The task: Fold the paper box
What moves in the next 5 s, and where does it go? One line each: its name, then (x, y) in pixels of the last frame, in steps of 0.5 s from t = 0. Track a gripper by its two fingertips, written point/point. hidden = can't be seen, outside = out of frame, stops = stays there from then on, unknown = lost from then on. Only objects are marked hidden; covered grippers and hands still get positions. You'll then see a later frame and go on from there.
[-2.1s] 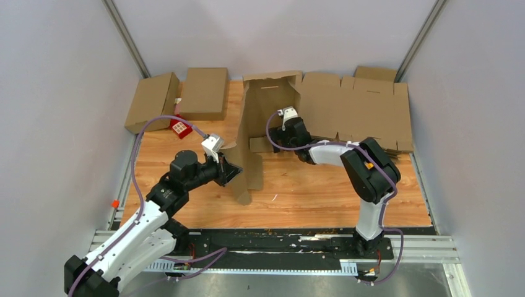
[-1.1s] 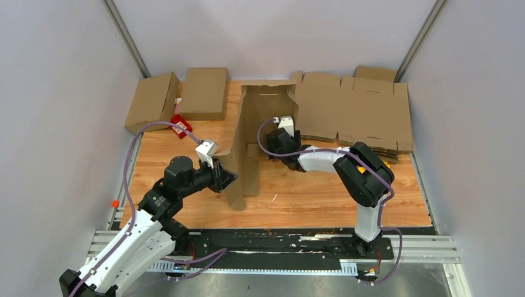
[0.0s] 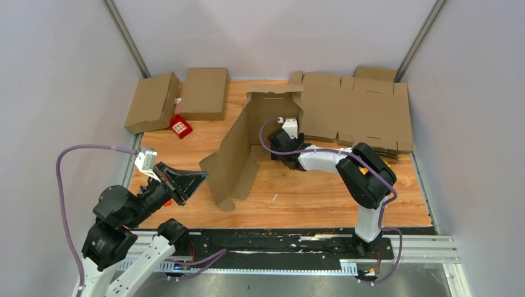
unfolded cardboard box: (252, 141) (253, 141) (253, 141) (253, 139) (254, 135) (251, 131) (252, 128) (258, 127) (265, 127) (260, 130) (252, 138)
robot's left gripper: (209, 171)/(209, 171) (230, 172)/(230, 172) (269, 202)/(269, 202) (264, 178)/(264, 178) (264, 171)/(264, 171) (261, 165)/(261, 165) (266, 157)/(266, 157) (267, 157)/(267, 157) (255, 154)/(255, 154) (247, 150)/(247, 150) (245, 143)/(245, 143)

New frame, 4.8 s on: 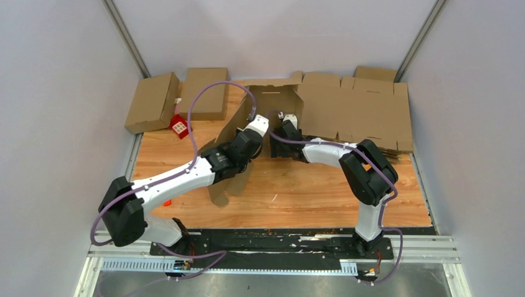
robot's left gripper: (244, 143)/(244, 143) (247, 148)/(254, 152) (219, 149)/(237, 158) (185, 147)/(212, 153) (191, 131)/(217, 143) (213, 127)/(225, 135) (210, 127)/(217, 131) stops
robot's right gripper: (274, 152)/(291, 150) (275, 152)/(292, 150) (275, 154)/(294, 151) (276, 155)/(296, 152) (275, 156)/(296, 152) (276, 156)/(297, 152) (277, 155)/(299, 151) (284, 160)/(299, 157) (282, 165)/(294, 162) (270, 152)/(270, 152) (269, 150)/(269, 149)

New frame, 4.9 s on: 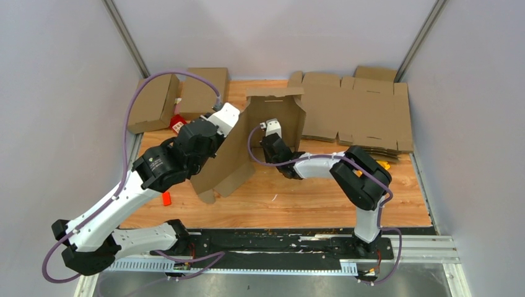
unfolded cardboard box: (249, 140) (248, 139) (248, 139) (247, 140) (247, 140) (247, 140) (247, 140) (245, 138) (226, 114) (231, 115) (249, 140)
robot's left gripper: (210, 128)/(216, 132) (210, 128)/(216, 132) (209, 128)/(217, 133) (184, 124)/(206, 133) (167, 151)/(195, 157) (180, 167)/(203, 170) (185, 165)/(208, 165) (197, 163)/(198, 163) (197, 140)/(197, 140) (209, 124)/(209, 124) (213, 128)/(213, 128)
robot's right gripper: (268, 149)/(269, 149) (267, 148)/(268, 148) (267, 144)/(268, 144) (263, 145)/(269, 143) (278, 145)/(301, 136) (300, 143)/(319, 142) (298, 143)/(317, 142) (298, 143)/(317, 142) (299, 142)/(318, 140) (306, 145)/(326, 145) (318, 140)/(339, 144)

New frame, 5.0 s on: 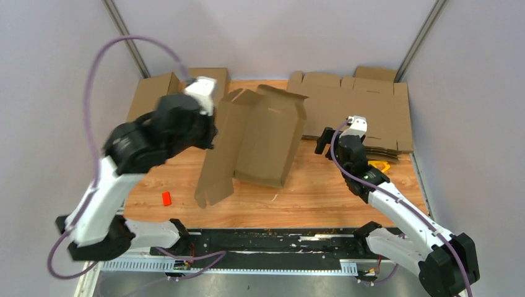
unfolded cardboard box: (251, 142) (245, 172) (259, 176) (259, 179) (259, 179) (259, 179) (262, 169) stops
robot's left gripper: (218, 130)/(218, 130) (237, 134)/(237, 134) (254, 130)/(254, 130) (235, 98)/(252, 117) (202, 135)/(228, 143) (209, 183)/(233, 182) (219, 196)/(233, 195) (222, 186)/(233, 186) (220, 186)/(232, 188) (221, 185)/(231, 187) (223, 185)/(227, 186)
robot's right gripper: (319, 139)/(340, 143) (317, 141)/(339, 144) (302, 146)/(322, 145) (293, 153)/(312, 149) (297, 156)/(313, 154) (308, 161)/(309, 161) (309, 160)/(311, 160) (305, 160)/(307, 159) (308, 166)/(316, 166) (309, 171)/(327, 171) (317, 177)/(317, 177)

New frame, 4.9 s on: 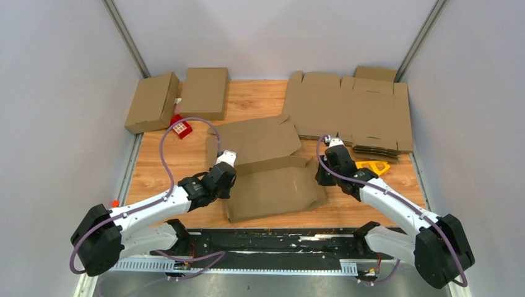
robot's left gripper: (223, 185)/(227, 187) (224, 183)/(226, 184) (224, 182)/(226, 182) (225, 182)/(227, 182) (228, 182)/(229, 182) (229, 182)/(230, 182) (229, 182)/(230, 182) (230, 182)/(231, 182) (230, 184)/(230, 184) (220, 178)/(220, 178) (216, 176)/(216, 176)
robot's right gripper: (316, 177)/(318, 177) (312, 177)/(313, 177) (302, 176)/(303, 176) (288, 177)/(290, 177) (278, 181)/(289, 179) (286, 183)/(289, 182) (288, 185)/(293, 183) (287, 181)/(298, 176) (292, 184)/(310, 175) (321, 170)/(340, 170) (315, 184)/(329, 185)

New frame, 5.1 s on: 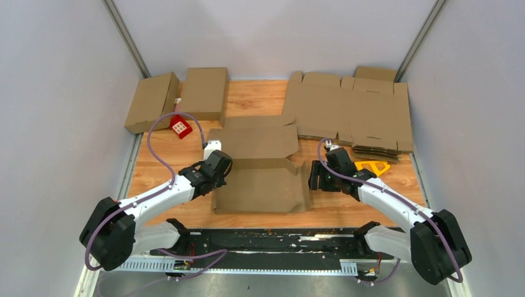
robot's right gripper: (307, 185)/(322, 186) (291, 187)/(301, 189) (285, 186)/(294, 187) (279, 186)/(292, 185) (281, 188)/(292, 185) (287, 181)/(296, 178) (287, 180)/(301, 175) (282, 173)/(296, 170) (287, 171)/(296, 169) (287, 170)/(302, 166) (277, 166)/(292, 163)

